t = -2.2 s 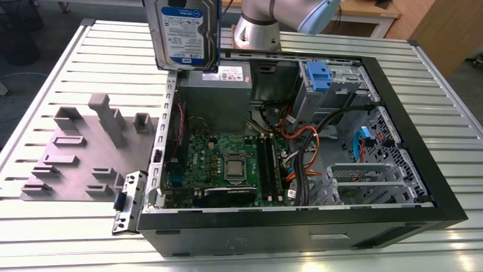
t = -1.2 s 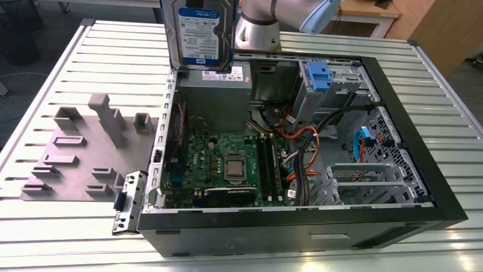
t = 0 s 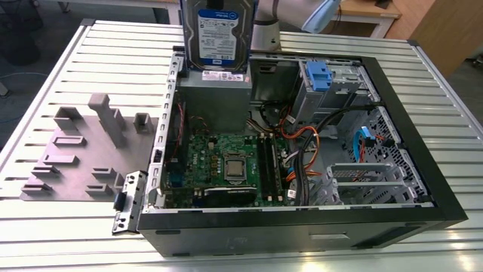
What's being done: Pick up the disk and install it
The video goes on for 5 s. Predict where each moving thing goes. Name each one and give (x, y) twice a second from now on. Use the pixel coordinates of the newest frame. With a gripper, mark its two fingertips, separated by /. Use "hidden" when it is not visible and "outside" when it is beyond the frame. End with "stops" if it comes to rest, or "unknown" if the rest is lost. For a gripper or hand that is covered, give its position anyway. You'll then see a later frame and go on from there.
hard disk in blue caddy: (217, 29) (227, 30) (236, 31) (244, 31) (253, 31) (261, 32) (268, 32) (272, 32) (274, 33) (276, 33) (278, 33)
gripper: (218, 3)/(217, 12) (226, 3)/(226, 12) (235, 3)/(235, 13) (243, 4)/(243, 13) (251, 4)/(251, 13) (263, 5)/(264, 14) (269, 5)/(270, 14) (272, 5)/(273, 14) (274, 5)/(276, 14) (275, 5)/(277, 15) (278, 6)/(280, 15)

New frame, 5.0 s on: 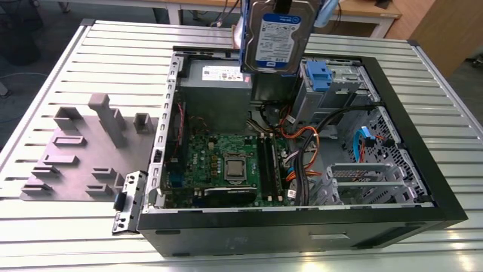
hard disk in blue caddy: (278, 33) (282, 34) (285, 34) (286, 34) (286, 35) (287, 38) (287, 40) (288, 42) (289, 45) (290, 48) (291, 51)
gripper: (278, 6)/(280, 15) (282, 6)/(284, 15) (285, 6)/(287, 15) (285, 6)/(287, 15) (285, 7)/(287, 16) (286, 9)/(288, 18) (287, 11)/(288, 21) (287, 13)/(289, 23) (288, 16)/(290, 26) (289, 19)/(291, 30) (290, 22)/(292, 33)

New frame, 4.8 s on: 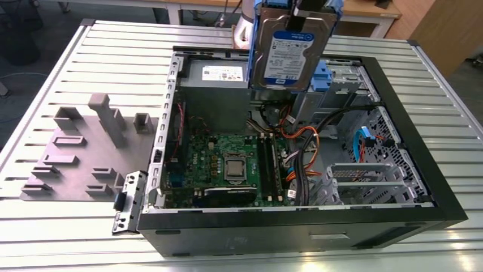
hard disk in blue caddy: (291, 50) (291, 54) (292, 57) (293, 61) (294, 65) (295, 68) (296, 71) (297, 75) (298, 79) (299, 83) (300, 89)
gripper: (290, 21)/(292, 32) (291, 24)/(293, 35) (292, 28)/(294, 39) (293, 32)/(295, 43) (294, 34)/(296, 46) (295, 38)/(298, 50) (296, 41)/(299, 53) (297, 45)/(300, 57) (298, 49)/(301, 62) (300, 53)/(303, 67) (301, 58)/(304, 72)

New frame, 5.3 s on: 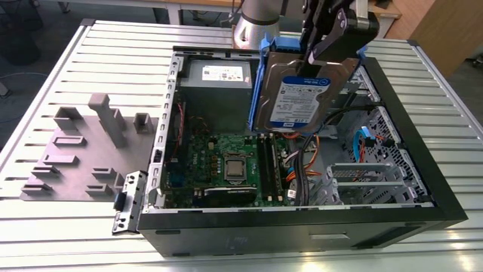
hard disk in blue caddy: (300, 92) (302, 98) (303, 104) (304, 110) (306, 117) (307, 124) (308, 131) (309, 135) (316, 136) (326, 136) (338, 136)
gripper: (302, 61)/(305, 75) (304, 66)/(307, 81) (305, 72)/(309, 88) (307, 78)/(311, 95) (309, 85)/(313, 102) (311, 92)/(315, 110) (313, 99)/(317, 118) (314, 103)/(318, 122) (320, 104)/(325, 122) (332, 104)/(337, 123) (346, 104)/(352, 123)

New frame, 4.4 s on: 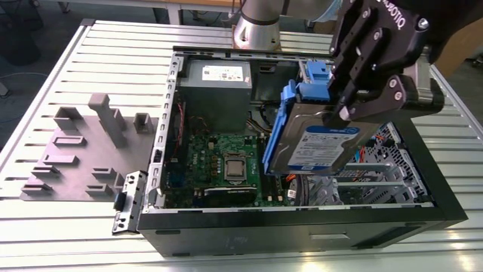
hard disk in blue caddy: (323, 136) (336, 136) (349, 136) (362, 137) (374, 137) (386, 137) (392, 138) (396, 139) stops
gripper: (329, 104)/(334, 123) (343, 104)/(349, 123) (358, 104)/(365, 123) (373, 104)/(381, 123) (388, 104)/(396, 123) (400, 105)/(409, 123) (408, 106)/(417, 124) (413, 108)/(423, 126) stops

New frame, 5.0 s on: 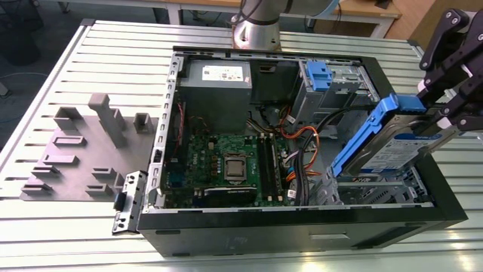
hard disk in blue caddy: (397, 142) (397, 143) (398, 144) (398, 144) (397, 145) (396, 146) (393, 150) (390, 153) (386, 157) (383, 160) (380, 163)
gripper: (412, 111)/(422, 129) (413, 112)/(422, 130) (413, 112)/(423, 130) (413, 112)/(423, 130) (413, 113)/(423, 130) (411, 116)/(420, 133) (407, 120)/(416, 138) (403, 125)/(411, 142) (399, 129)/(407, 146) (395, 134)/(402, 150) (391, 138)/(399, 154)

